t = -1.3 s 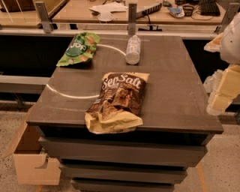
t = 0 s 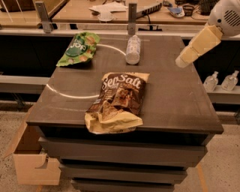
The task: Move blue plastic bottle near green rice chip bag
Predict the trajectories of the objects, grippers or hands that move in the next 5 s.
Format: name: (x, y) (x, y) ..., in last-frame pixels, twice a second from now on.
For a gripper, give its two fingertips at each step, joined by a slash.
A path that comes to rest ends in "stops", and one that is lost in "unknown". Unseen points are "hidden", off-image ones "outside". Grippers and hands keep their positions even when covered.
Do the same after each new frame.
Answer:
clear plastic bottle with blue label: (133, 50) (133, 50) (133, 50) (133, 50) (133, 50) (133, 50) (133, 50) (133, 50) (133, 50) (130, 49) (127, 49)
robot gripper with yellow fingers: (179, 64)/(201, 37) (168, 52)/(195, 30) (161, 45)/(197, 30) (153, 39)/(199, 34) (138, 35)/(189, 39) (132, 33)/(179, 42) (129, 32)/(177, 42) (124, 31)/(170, 44) (118, 35)/(161, 48) (117, 41)/(151, 50) (116, 47)/(141, 52)

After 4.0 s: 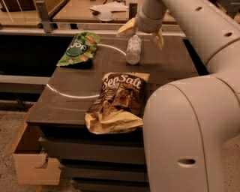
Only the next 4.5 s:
clear plastic bottle with blue label: (133, 50) (130, 49) (127, 49) (123, 49) (114, 50) (108, 53) (105, 56) (103, 57) (107, 62) (106, 62)
robot gripper with yellow fingers: (118, 35)/(161, 48) (117, 41)/(151, 50) (116, 47)/(141, 52) (113, 51)/(131, 53) (107, 52)/(124, 51) (104, 55)/(118, 52) (101, 58)/(116, 54) (96, 58)/(117, 53) (90, 56)/(126, 49) (114, 41)/(153, 47)

